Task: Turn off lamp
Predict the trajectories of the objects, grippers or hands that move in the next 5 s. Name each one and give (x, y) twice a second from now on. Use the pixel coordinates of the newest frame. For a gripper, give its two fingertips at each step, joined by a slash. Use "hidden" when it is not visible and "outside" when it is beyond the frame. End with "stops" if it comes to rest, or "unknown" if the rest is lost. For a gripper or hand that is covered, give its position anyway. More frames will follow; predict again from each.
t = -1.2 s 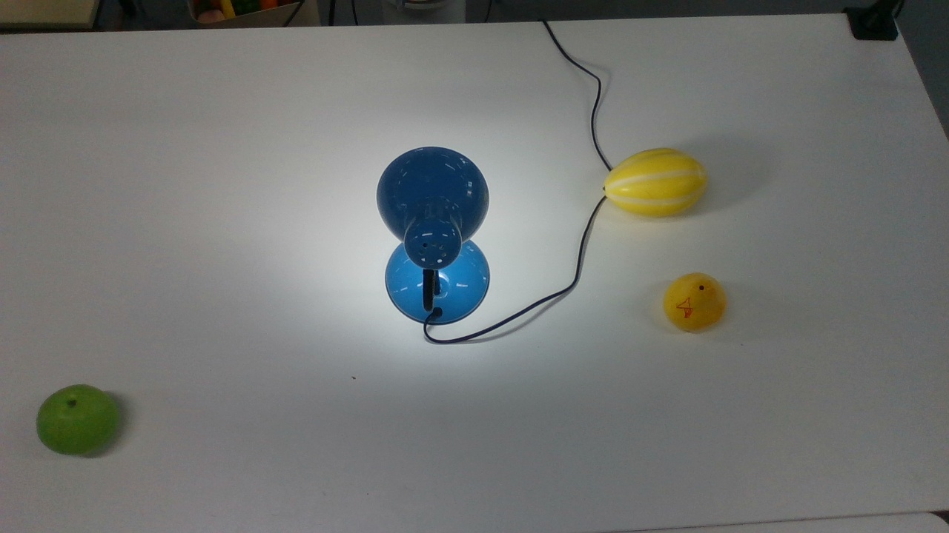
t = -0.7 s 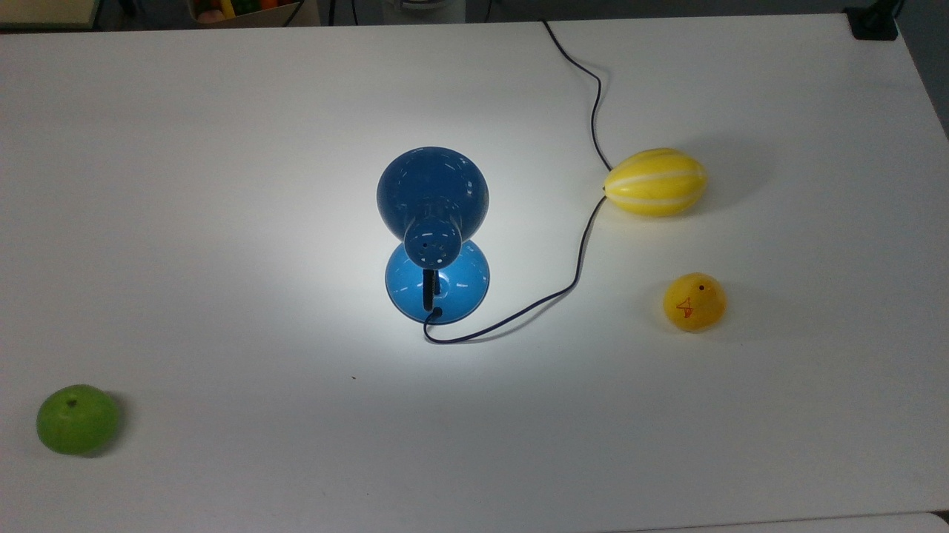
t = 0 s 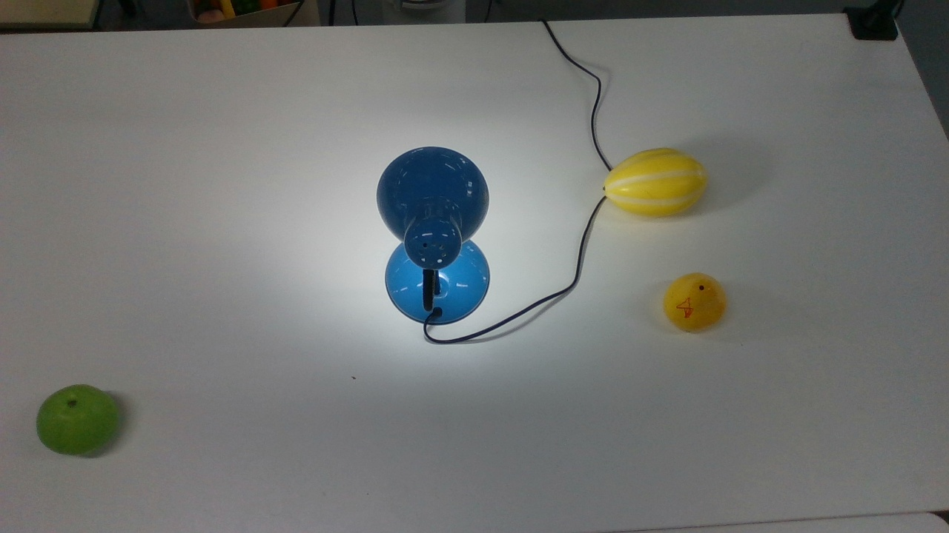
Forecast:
black robot gripper: outside outside outside (351, 31)/(358, 31) (363, 83)/(371, 83) (383, 143)/(390, 143) (407, 199)/(413, 199) (424, 230)/(430, 230) (432, 241)/(438, 241) stops

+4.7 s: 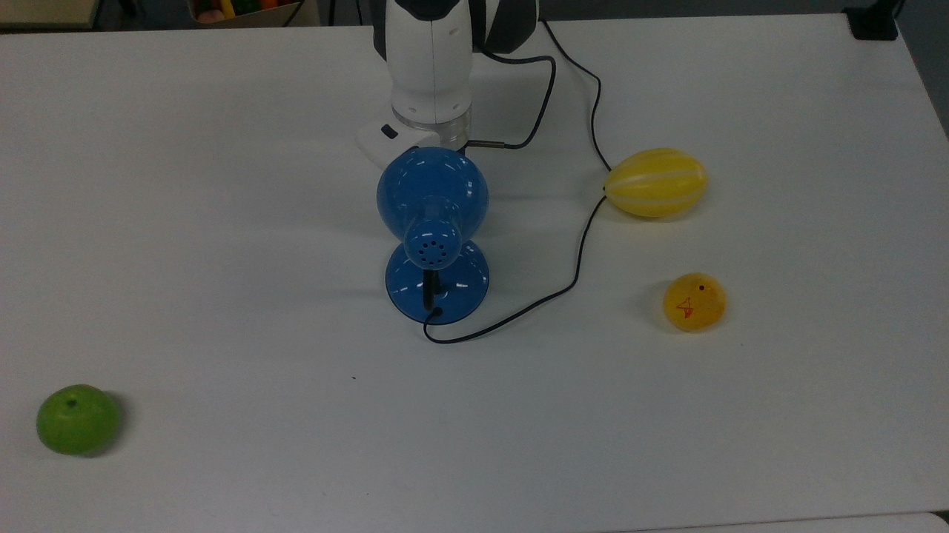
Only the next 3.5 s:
black robot gripper: (433, 244)/(439, 244) (433, 244)/(439, 244) (430, 219)/(436, 219) (413, 135)/(420, 135) (386, 70)/(394, 71) (356, 42)/(385, 44) (326, 22)/(390, 28) (305, 9)/(396, 18)

